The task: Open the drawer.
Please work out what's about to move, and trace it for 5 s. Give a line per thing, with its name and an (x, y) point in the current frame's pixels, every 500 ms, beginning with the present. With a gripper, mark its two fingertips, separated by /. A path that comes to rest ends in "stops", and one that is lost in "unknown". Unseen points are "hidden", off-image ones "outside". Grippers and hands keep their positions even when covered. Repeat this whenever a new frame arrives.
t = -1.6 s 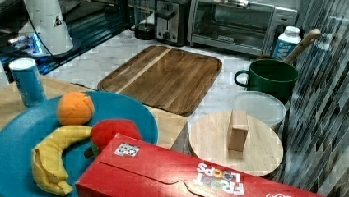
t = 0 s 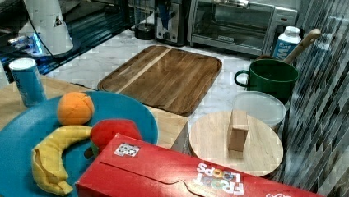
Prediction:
wooden drawer with black handle: (103, 116) (103, 116) (103, 116) (103, 116) (103, 116) (103, 116) (103, 116) (103, 116) (104, 114) (109, 110) (115, 104)
black robot gripper: (136, 37)/(166, 29) (124, 60)/(154, 50) (112, 83)/(142, 70) (111, 93)/(140, 78) (118, 95)/(145, 79) (123, 99)/(149, 84) (128, 104)/(153, 90) (124, 108)/(149, 95) (121, 105)/(146, 92) (128, 101)/(151, 89) (140, 96)/(162, 86)

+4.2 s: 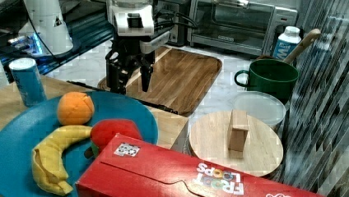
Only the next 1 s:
wooden drawer with black handle: (105, 114) (111, 108) (122, 97)
black robot gripper: (121, 104)/(145, 91) (132, 99)/(156, 88) (145, 89)/(166, 80)

